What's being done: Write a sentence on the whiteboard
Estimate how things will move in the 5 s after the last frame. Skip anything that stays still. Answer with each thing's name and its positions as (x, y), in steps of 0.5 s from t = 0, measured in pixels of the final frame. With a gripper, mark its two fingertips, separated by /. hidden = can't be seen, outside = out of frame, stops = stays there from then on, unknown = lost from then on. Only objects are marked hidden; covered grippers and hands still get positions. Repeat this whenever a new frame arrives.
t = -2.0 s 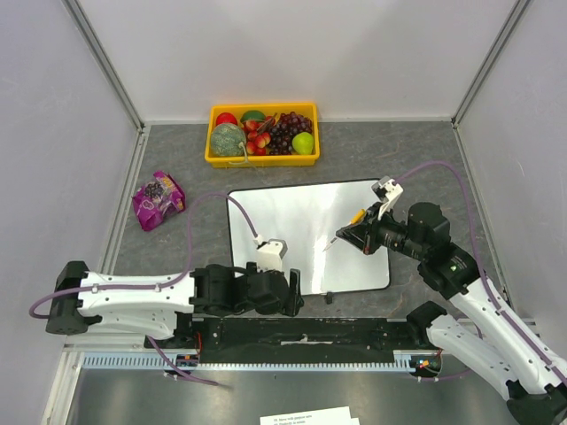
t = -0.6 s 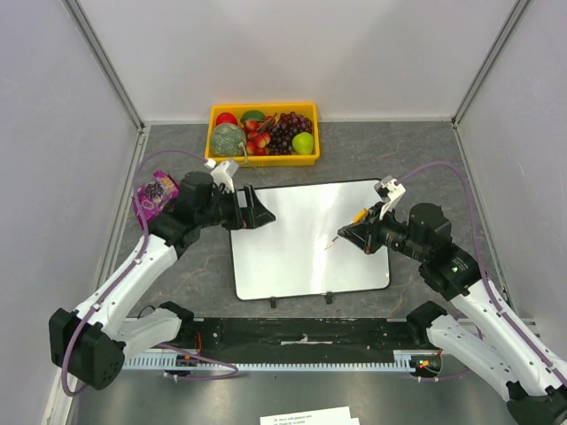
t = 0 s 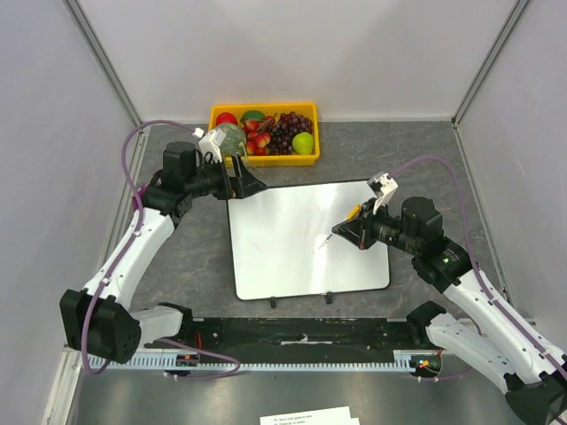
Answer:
orange and white marker: (339, 227) (338, 220) (339, 218) (336, 219) (327, 216) (318, 212) (306, 213) (299, 204) (296, 199) stops
robot's left gripper: (245, 186)/(265, 186) (234, 186)/(255, 189) (229, 191)/(250, 192) (220, 219)/(242, 215) (236, 228)/(248, 225) (244, 235)/(250, 235) (250, 246)/(250, 247) stops
robot's right gripper: (336, 227)/(336, 227) (335, 219)/(335, 219) (336, 217)/(336, 217) (334, 218)/(334, 218) (323, 218)/(323, 218) (315, 211)/(315, 211) (303, 213)/(303, 213) (297, 202)/(297, 202) (293, 197)/(293, 197) stops

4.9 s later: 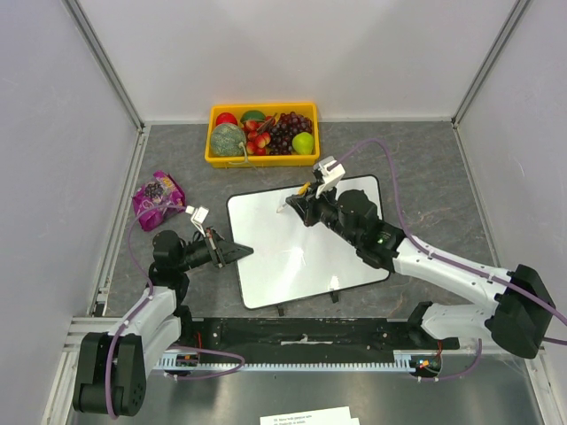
orange and white marker: (293, 197) (294, 205) (294, 210) (296, 207) (301, 203) (301, 203) (299, 205) (300, 210) (302, 207) (299, 204) (300, 203)
robot's right gripper: (291, 196)/(291, 196) (293, 203)/(293, 203) (290, 210)/(290, 210) (288, 210)/(288, 210) (298, 201)/(298, 201) (299, 202)/(299, 202) (297, 203)/(297, 203) (299, 209)/(299, 209) (301, 207)/(301, 207) (298, 201)/(298, 201) (299, 200)/(299, 200)

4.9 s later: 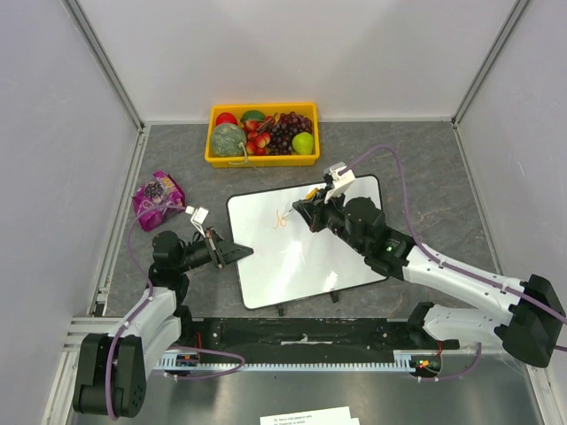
orange and white marker: (299, 203) (305, 201) (306, 203) (306, 203) (307, 207) (310, 210) (312, 208) (310, 204) (310, 205) (309, 209) (307, 216)
robot's right gripper: (298, 201)/(298, 201) (303, 199)/(303, 199) (304, 202)/(304, 202) (304, 202)/(304, 202) (305, 204)/(305, 204) (308, 209)/(308, 209) (310, 205)/(310, 205) (308, 201)/(308, 201) (308, 202)/(308, 202) (307, 208)/(307, 208) (306, 215)/(306, 215)

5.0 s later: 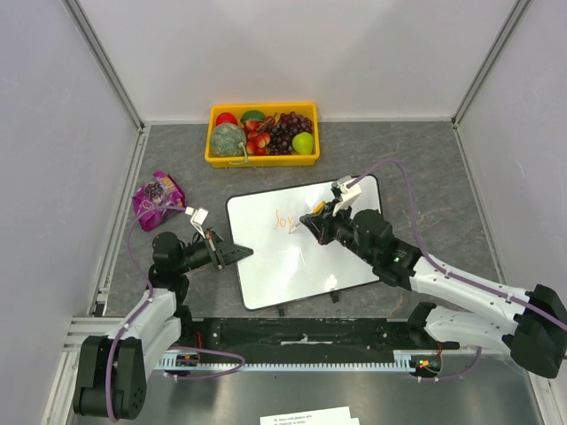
orange and white marker: (307, 217) (304, 221) (313, 209) (327, 198) (330, 200) (330, 201) (330, 203) (330, 205) (331, 207) (331, 196) (330, 195)
robot's right gripper: (305, 216)/(305, 216) (300, 223)/(300, 223) (318, 199)/(318, 199) (325, 194)/(325, 194) (327, 199)/(327, 199) (327, 200)/(327, 200) (327, 199)/(327, 199) (328, 202)/(328, 202) (328, 207)/(328, 207) (328, 194)/(328, 194) (327, 193)/(327, 193)

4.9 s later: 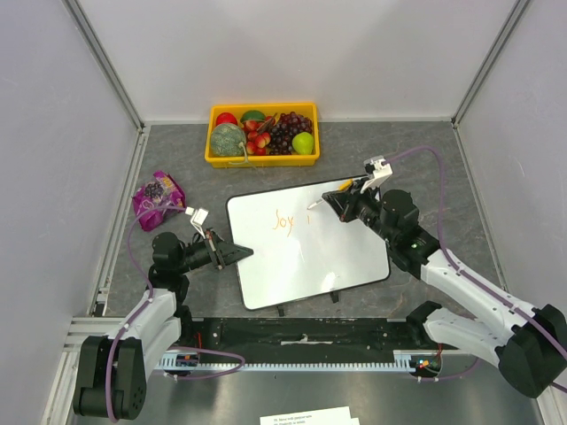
orange and white marker: (330, 195) (332, 195) (333, 195) (333, 198) (335, 203) (334, 205) (333, 206) (335, 201) (338, 199) (340, 204) (342, 208)
robot's right gripper: (327, 193)/(327, 193) (327, 193)/(327, 193) (331, 193)/(331, 193) (330, 197)/(330, 197) (332, 202)/(332, 202) (333, 208)/(333, 208) (330, 203)/(330, 203) (333, 196)/(333, 196) (336, 197)/(336, 197) (338, 204)/(338, 204) (341, 207)/(341, 207)

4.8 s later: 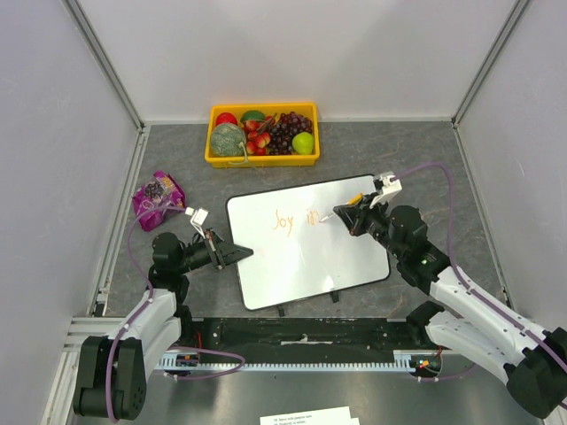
orange and white marker: (341, 208) (345, 208) (349, 208) (348, 210) (348, 211) (348, 211) (349, 211) (349, 211) (348, 213) (326, 224) (299, 238)
robot's right gripper: (339, 207)/(339, 207) (346, 203)/(346, 203) (346, 207)/(346, 207) (345, 209)/(345, 209) (345, 210)/(345, 210) (346, 210)/(346, 210) (346, 210)/(346, 210) (346, 210)/(346, 210) (346, 211)/(346, 211) (323, 221)/(323, 221) (294, 237)/(294, 237)

